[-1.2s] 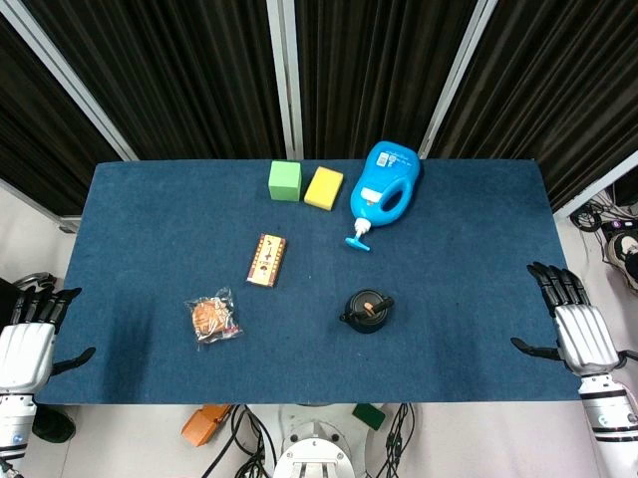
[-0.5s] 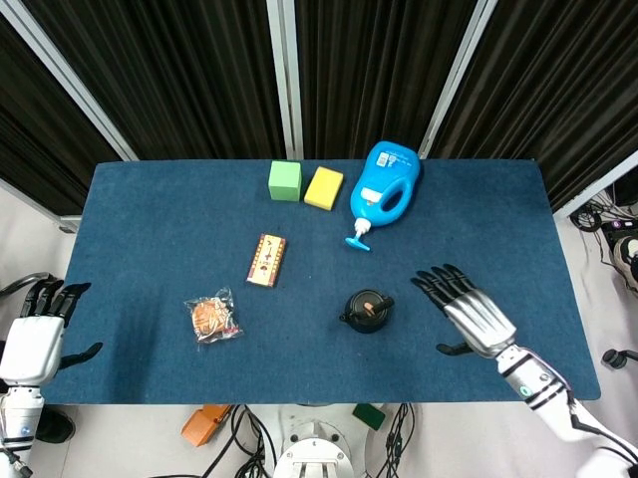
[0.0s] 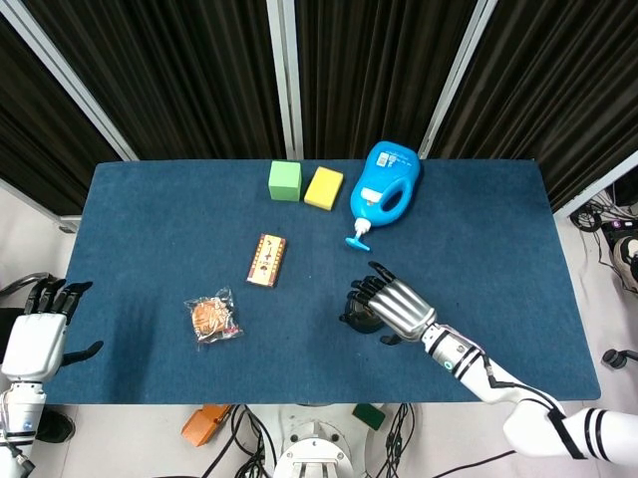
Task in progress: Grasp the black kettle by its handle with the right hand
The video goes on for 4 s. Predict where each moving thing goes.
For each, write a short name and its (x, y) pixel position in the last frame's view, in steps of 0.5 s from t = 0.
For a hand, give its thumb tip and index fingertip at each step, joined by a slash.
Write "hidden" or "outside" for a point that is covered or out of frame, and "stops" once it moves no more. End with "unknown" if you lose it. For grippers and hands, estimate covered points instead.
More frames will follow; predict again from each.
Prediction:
right robot hand: (382, 340)/(349, 296) (382, 340)/(356, 307) (383, 344)/(364, 314) (384, 348)/(367, 319) (378, 346)/(365, 318) (366, 339)/(364, 312) (357, 332)/(366, 305) (364, 324)/(365, 303) (364, 321)/(361, 300)

